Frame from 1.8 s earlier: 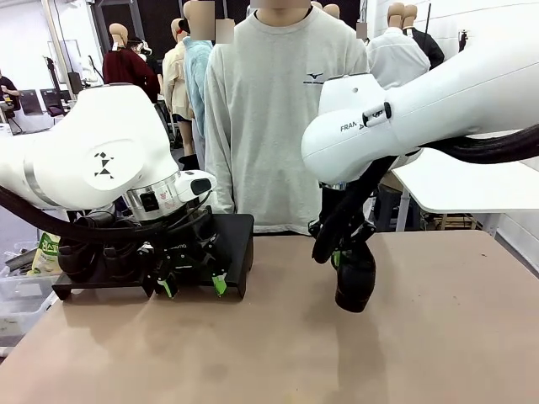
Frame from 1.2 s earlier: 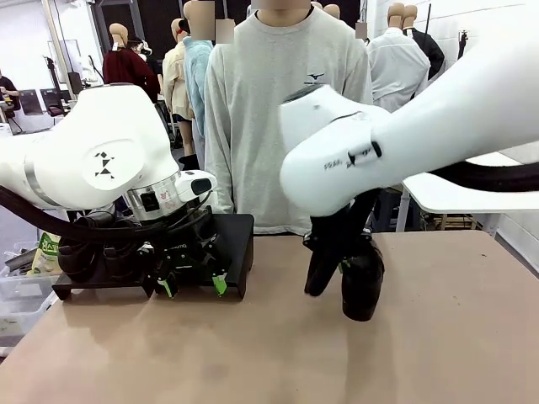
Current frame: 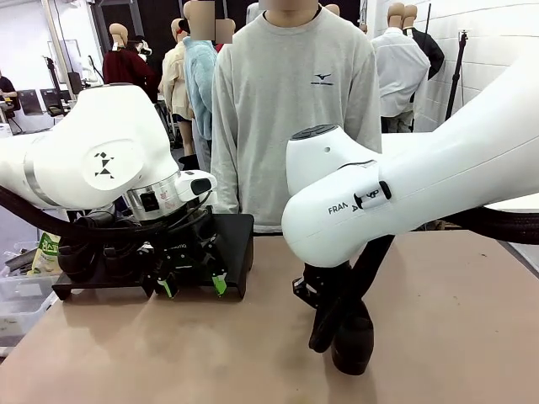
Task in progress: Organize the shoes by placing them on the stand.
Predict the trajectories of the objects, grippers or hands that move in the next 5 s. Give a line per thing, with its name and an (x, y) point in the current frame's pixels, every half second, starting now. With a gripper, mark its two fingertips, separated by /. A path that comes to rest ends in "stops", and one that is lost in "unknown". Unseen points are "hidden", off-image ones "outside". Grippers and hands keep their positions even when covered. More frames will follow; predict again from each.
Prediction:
black leather shoe: (348, 322) (344, 332) (341, 341) stops
robot's left gripper: (221, 291)/(178, 292) (221, 290)/(178, 292) (221, 290)/(178, 292) (221, 290)/(178, 292) (221, 291)/(178, 292) (221, 290)/(178, 292) (221, 290)/(178, 292) (222, 291)/(178, 293) (276, 300)/(230, 311) (288, 305)/(243, 318) (325, 320)/(277, 330)
robot's right gripper: (334, 318)/(332, 318) (331, 327)/(330, 327) (335, 327)/(321, 328) (342, 315)/(304, 316) (344, 313)/(297, 312) (343, 313)/(296, 313) (358, 277)/(310, 280) (434, 267)/(388, 270) (472, 279)/(423, 276) (467, 277)/(418, 277) (467, 277)/(418, 277)

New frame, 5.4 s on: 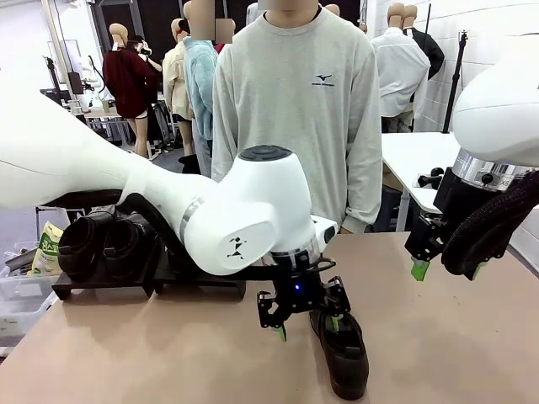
black leather shoe: (340, 343) (340, 343) (340, 343) (345, 343) (342, 342) (313, 293) (290, 286) (263, 240) (234, 214) (223, 222) (225, 229)
robot's left gripper: (335, 327)/(287, 335) (356, 350)/(308, 354) (347, 354)/(316, 357) (336, 356)/(328, 357) (328, 356)/(327, 356) (294, 304)/(292, 304) (260, 290)/(258, 290) (250, 254)/(249, 255) (217, 224)/(216, 224) (213, 237)/(211, 237) (214, 244)/(212, 244)

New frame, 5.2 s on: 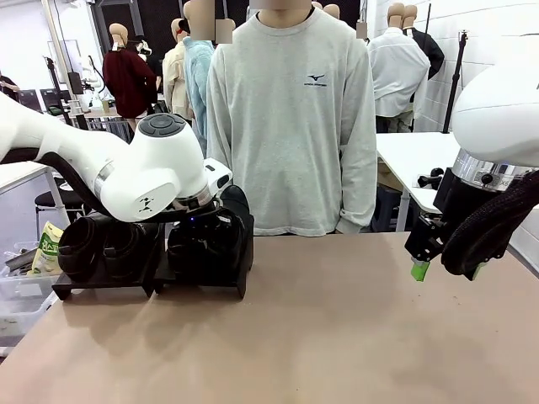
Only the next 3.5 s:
robot's left gripper: (212, 245)/(211, 245) (213, 249)/(211, 249) (220, 245)/(205, 246) (229, 237)/(198, 238) stops

